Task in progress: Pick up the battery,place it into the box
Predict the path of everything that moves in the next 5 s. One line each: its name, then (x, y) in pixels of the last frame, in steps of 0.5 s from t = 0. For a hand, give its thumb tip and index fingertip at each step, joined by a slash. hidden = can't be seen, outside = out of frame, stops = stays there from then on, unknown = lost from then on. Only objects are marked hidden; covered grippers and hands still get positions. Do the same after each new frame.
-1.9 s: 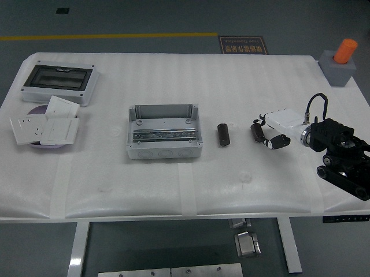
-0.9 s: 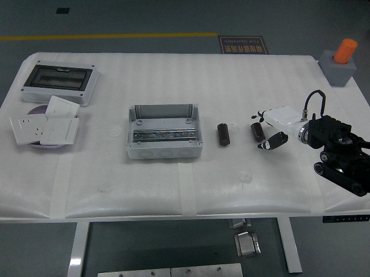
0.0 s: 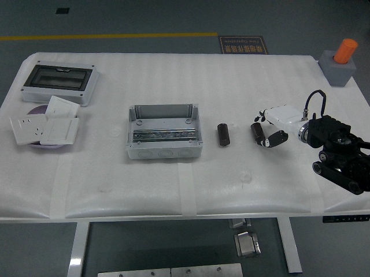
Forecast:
dark cylindrical battery: (258, 132) (257, 132) (251, 116) (210, 106) (178, 106) (173, 125) (171, 143) stops
white and black robot hand: (257, 143)/(255, 120) (257, 141)/(255, 122) (251, 126)/(249, 106) (210, 117)/(207, 94) (179, 118)/(175, 91) (183, 127)/(180, 93) (203, 137)/(202, 95) (223, 144)/(221, 106) (220, 148)/(218, 112) (221, 151)/(220, 121) (220, 147)/(222, 123)

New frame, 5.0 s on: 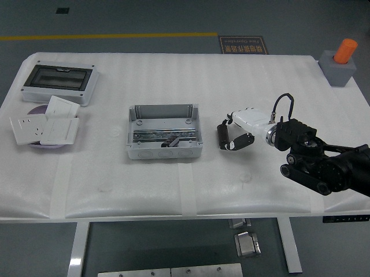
dark cylindrical battery: (223, 135) (222, 135) (219, 125) (202, 114) (180, 122) (188, 130) (194, 130) stops
white and black robot hand: (220, 147)/(222, 123) (219, 145)/(221, 123) (217, 136)/(217, 113) (202, 126)/(199, 101) (179, 134)/(174, 104) (174, 134)/(175, 90) (201, 110)/(212, 64) (234, 91)/(252, 47) (259, 86)/(280, 47) (273, 83)/(297, 46) (282, 78)/(306, 44)

